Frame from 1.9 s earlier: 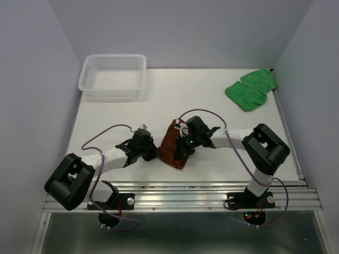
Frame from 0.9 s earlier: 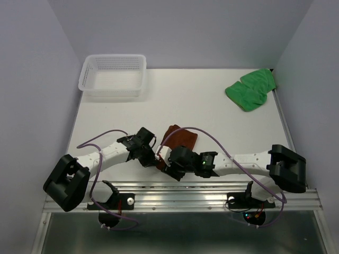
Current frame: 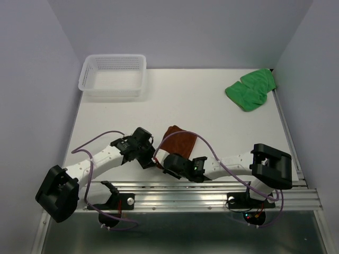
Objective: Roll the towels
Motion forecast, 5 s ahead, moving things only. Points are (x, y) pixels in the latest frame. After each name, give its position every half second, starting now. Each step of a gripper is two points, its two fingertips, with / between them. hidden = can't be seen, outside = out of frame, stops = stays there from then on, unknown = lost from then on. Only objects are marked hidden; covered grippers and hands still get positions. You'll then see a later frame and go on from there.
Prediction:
brown towel: (176, 149) (175, 151) (175, 149) (180, 147) (185, 147) (190, 147) (192, 147) (192, 147) (190, 147) (188, 150) (186, 153)
robot's left gripper: (154, 165)/(161, 159) (150, 162)/(161, 152) (152, 160)/(163, 151) (159, 157)/(168, 150) (165, 153)/(167, 152) (173, 153)/(174, 153) (171, 156)/(173, 155) (171, 156)/(173, 155) (160, 153)/(169, 147) (155, 156)/(165, 149) (161, 159)/(170, 152)
robot's right gripper: (170, 171)/(171, 169) (170, 169)/(171, 167) (173, 164)/(174, 163) (175, 162)/(176, 161) (177, 161)/(178, 160) (180, 154)/(186, 150) (178, 166)/(184, 158) (182, 167)/(188, 160) (184, 161)/(185, 159) (172, 167)/(174, 166) (176, 165)/(177, 165)

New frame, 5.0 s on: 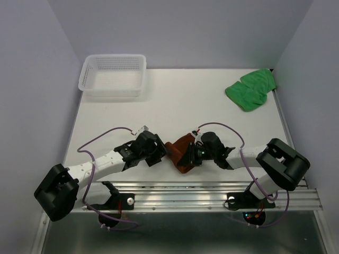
brown towel: (186, 153) (186, 154) (186, 154) (186, 155) (185, 154) (185, 155) (183, 156) (181, 159) (184, 158) (188, 158) (190, 158)
robot's left gripper: (161, 159)/(171, 152) (166, 159)/(174, 153) (172, 154)/(172, 154) (168, 155)/(168, 155) (167, 158)/(167, 158) (167, 158)/(167, 158) (163, 158)/(171, 152) (160, 157)/(169, 150) (163, 161)/(173, 153) (173, 156)/(175, 155) (176, 154)/(177, 154)
robot's right gripper: (176, 165)/(178, 165) (176, 165)/(177, 166) (176, 164)/(180, 164) (173, 163)/(182, 157) (169, 173)/(177, 164) (170, 173)/(177, 165) (173, 167)/(173, 167) (173, 169)/(175, 168) (178, 167)/(180, 167) (181, 165)/(182, 166) (183, 156)/(189, 155)

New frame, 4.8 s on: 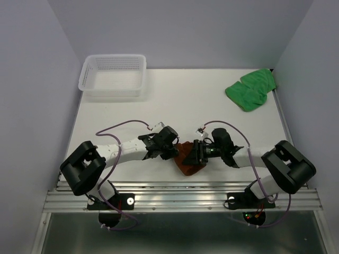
brown towel: (190, 158) (191, 158) (190, 157) (190, 156) (187, 158) (183, 161) (187, 154) (190, 153) (192, 152) (192, 153) (192, 149)
robot's left gripper: (176, 154)/(177, 154) (176, 154)/(177, 154) (176, 154)/(177, 154) (174, 155)/(177, 154) (167, 157)/(176, 151) (163, 155)/(174, 148) (165, 156)/(178, 148) (172, 152)/(185, 145) (178, 152)/(191, 146) (184, 153)/(192, 150) (191, 150)/(191, 150)
robot's right gripper: (181, 163)/(185, 164) (182, 161)/(189, 155) (178, 172)/(186, 166) (180, 169)/(184, 167) (182, 169)/(182, 169) (182, 170)/(182, 170) (188, 160)/(188, 160) (194, 159)/(194, 159) (198, 158)/(198, 158) (198, 158)/(198, 158) (198, 155)/(200, 157)

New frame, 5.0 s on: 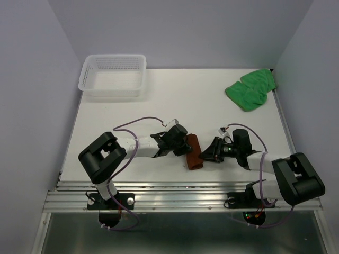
brown towel: (194, 152) (172, 112) (150, 72) (138, 52) (134, 63) (134, 75) stops
robot's left gripper: (191, 151)/(191, 150) (182, 135)/(184, 135) (150, 69)/(152, 69) (136, 50)/(138, 51) (132, 63)/(133, 62) (130, 75)/(131, 74) (130, 77)/(131, 76) (127, 77)/(132, 75) (126, 76)/(134, 73) (121, 61)/(131, 58) (114, 76)/(128, 68)
robot's right gripper: (198, 156)/(200, 158) (203, 139)/(210, 139) (206, 136)/(217, 138) (207, 134)/(220, 138) (207, 134)/(221, 139) (206, 135)/(220, 141) (206, 136)/(220, 142) (206, 137)/(219, 143) (205, 136)/(218, 143) (206, 127)/(219, 134) (233, 89)/(250, 96)

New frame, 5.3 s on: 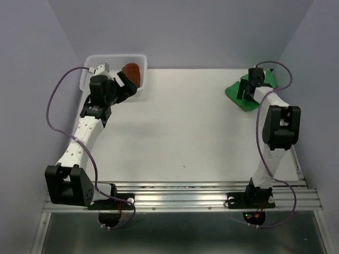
green towel: (252, 90) (248, 88) (200, 98) (187, 119) (186, 133) (186, 133) (186, 133) (186, 133) (185, 133) (185, 130) (187, 123)
robot's left gripper: (122, 93)/(136, 86) (128, 113)/(142, 106) (127, 121)/(140, 114) (125, 137)/(138, 129) (136, 152)/(147, 143) (149, 148)/(154, 144) (155, 138)/(155, 138) (152, 141)/(152, 141) (150, 144)/(153, 142) (153, 141)/(153, 141) (150, 126)/(150, 126)
robot's right gripper: (243, 98)/(259, 101) (242, 99)/(242, 99) (215, 69)/(215, 69) (216, 118)/(228, 124) (212, 131)/(229, 135) (202, 139)/(218, 140) (197, 147)/(214, 145) (194, 143)/(209, 139) (195, 140)/(205, 137) (199, 139)/(201, 138) (213, 119)/(213, 119)

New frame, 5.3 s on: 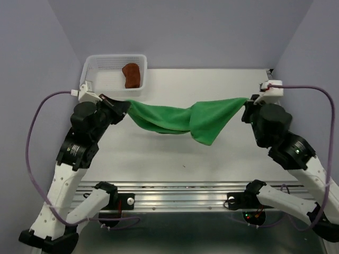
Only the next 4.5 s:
green towel: (188, 118) (204, 137) (188, 146) (181, 145) (182, 144) (182, 144) (183, 144) (187, 142) (190, 143) (184, 159)
robot's left gripper: (129, 102)/(129, 102) (107, 118)/(107, 118) (126, 138)/(126, 138) (126, 128)/(126, 128) (125, 128)/(125, 128) (125, 129)/(125, 129) (125, 130)/(125, 130) (115, 120)/(115, 120) (96, 124)/(96, 124) (122, 136)/(122, 136)
robot's right gripper: (248, 100)/(248, 100) (310, 105)/(310, 105) (238, 126)/(238, 126) (223, 116)/(241, 120) (221, 153)/(235, 161) (222, 162)/(231, 168) (226, 161)/(226, 161) (244, 122)/(244, 122) (294, 126)/(294, 126) (246, 132)/(246, 132)

